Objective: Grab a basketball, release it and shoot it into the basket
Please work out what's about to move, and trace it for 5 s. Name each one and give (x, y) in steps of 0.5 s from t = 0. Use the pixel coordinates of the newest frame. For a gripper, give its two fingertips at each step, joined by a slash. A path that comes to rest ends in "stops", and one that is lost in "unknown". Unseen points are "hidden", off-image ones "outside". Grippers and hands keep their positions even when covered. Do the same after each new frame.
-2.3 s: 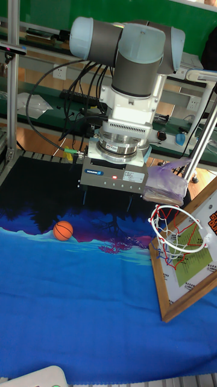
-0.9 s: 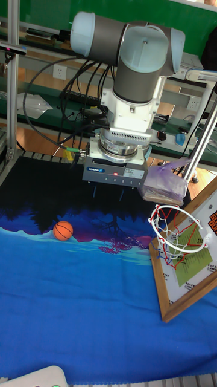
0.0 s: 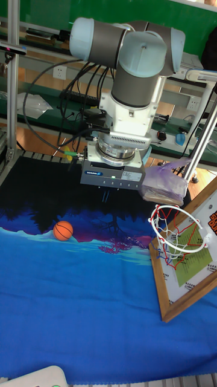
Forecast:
two-finger parallel gripper: (102, 202)/(106, 202) (104, 202)/(108, 202) (107, 202)/(110, 202) (109, 203)/(113, 203) (109, 205)/(113, 205) (102, 209)/(105, 209) (96, 215)/(99, 215) (94, 213)/(97, 213) (91, 208)/(94, 209) (76, 218)/(80, 217) (64, 227)/(75, 222)

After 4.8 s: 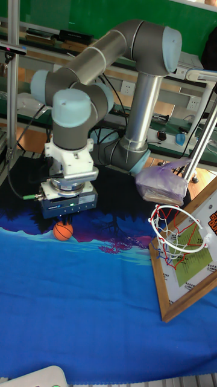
two-finger parallel gripper: (65, 225)/(70, 224) (60, 230)/(78, 221) (52, 237)/(78, 223) (46, 243)/(78, 225) (48, 241)/(76, 226) (49, 241)/(76, 227) (50, 241)/(77, 227) (51, 241)/(78, 228) (50, 240)/(78, 228) (49, 240)/(78, 229) (47, 240)/(76, 230)

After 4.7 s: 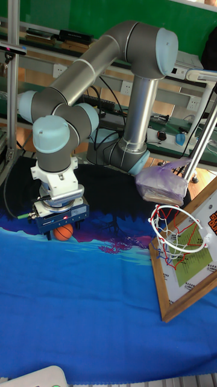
two-finger parallel gripper: (49, 240)/(78, 229) (46, 240)/(76, 231) (46, 240)/(76, 232) (49, 239)/(78, 231) (49, 236)/(79, 228) (48, 235)/(78, 228) (46, 235)/(76, 229) (44, 237)/(75, 231) (46, 236)/(77, 231) (50, 235)/(81, 231) (48, 237)/(80, 232)

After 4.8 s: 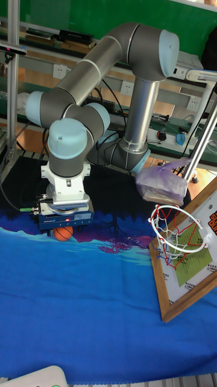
two-finger parallel gripper: (49, 237)/(80, 232) (48, 237)/(79, 233) (47, 237)/(78, 233) (50, 236)/(78, 232) (58, 233)/(71, 231) (61, 231)/(68, 230) (54, 232)/(77, 227) (53, 235)/(76, 229) (52, 237)/(75, 231) stops

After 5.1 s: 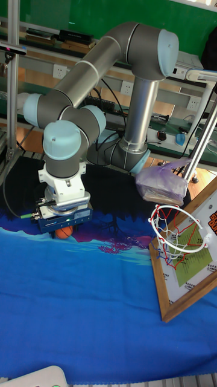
small orange basketball: (63, 229) (64, 229) (64, 230) (64, 229) (64, 228) (64, 227) (64, 226) (64, 226) (65, 226) (66, 225) (67, 224)
two-finger parallel gripper: (54, 238)/(75, 232) (50, 237)/(77, 229) (50, 237)/(78, 229) (53, 237)/(76, 231) (54, 237)/(76, 231) (55, 236)/(76, 230) (54, 234)/(76, 228) (54, 234)/(75, 228) (55, 233)/(76, 228) (56, 232)/(77, 227) (57, 231)/(79, 226)

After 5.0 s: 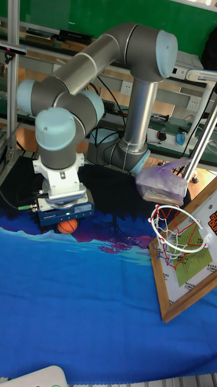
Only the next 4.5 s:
small orange basketball: (67, 224) (73, 218) (86, 216) (101, 217) (102, 218) (91, 221) (81, 224) (83, 225) (103, 223) (122, 221)
two-finger parallel gripper: (57, 231)/(79, 226) (63, 226)/(86, 219) (76, 225)/(100, 218) (91, 228)/(115, 219) (91, 228)/(116, 220) (80, 230)/(105, 224) (69, 232)/(94, 227) (70, 232)/(96, 229) (90, 232)/(116, 227) (110, 231)/(136, 226)

